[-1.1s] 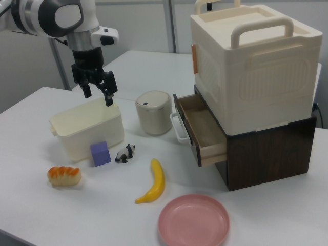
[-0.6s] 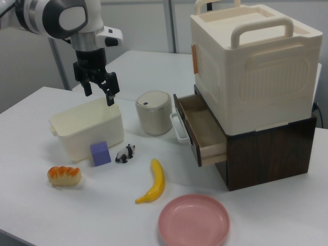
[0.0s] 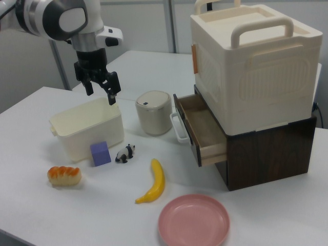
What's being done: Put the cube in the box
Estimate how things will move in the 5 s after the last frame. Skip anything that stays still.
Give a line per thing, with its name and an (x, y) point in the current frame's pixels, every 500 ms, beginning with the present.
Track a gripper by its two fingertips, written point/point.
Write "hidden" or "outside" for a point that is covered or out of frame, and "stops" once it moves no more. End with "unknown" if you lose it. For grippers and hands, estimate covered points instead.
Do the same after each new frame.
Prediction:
purple cube: (100, 154) (100, 154) (100, 154) (100, 154) (100, 154) (100, 154) (102, 150) (105, 139) (107, 129) (104, 126) (96, 129)
gripper: (112, 104)/(92, 95) (112, 110)/(89, 104) (116, 118)/(88, 120) (115, 123)/(89, 130) (117, 133)/(94, 141) (112, 138)/(90, 148) (111, 146)/(89, 155) (111, 151)/(97, 157) (117, 134)/(104, 141) (112, 109)/(99, 116) (94, 91)/(80, 98)

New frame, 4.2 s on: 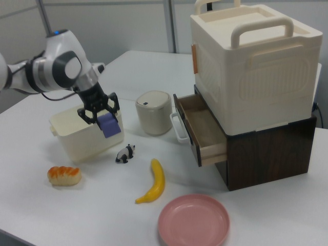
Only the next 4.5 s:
purple cube: (109, 125) (100, 127) (92, 130) (85, 132) stops
gripper: (116, 122)/(103, 129) (107, 102)/(94, 109) (90, 86)/(70, 96) (90, 87)/(68, 96) (89, 105)/(68, 110) (100, 106)/(80, 103) (108, 108)/(88, 102) (109, 109)/(90, 102) (109, 104)/(89, 97) (108, 98)/(89, 91)

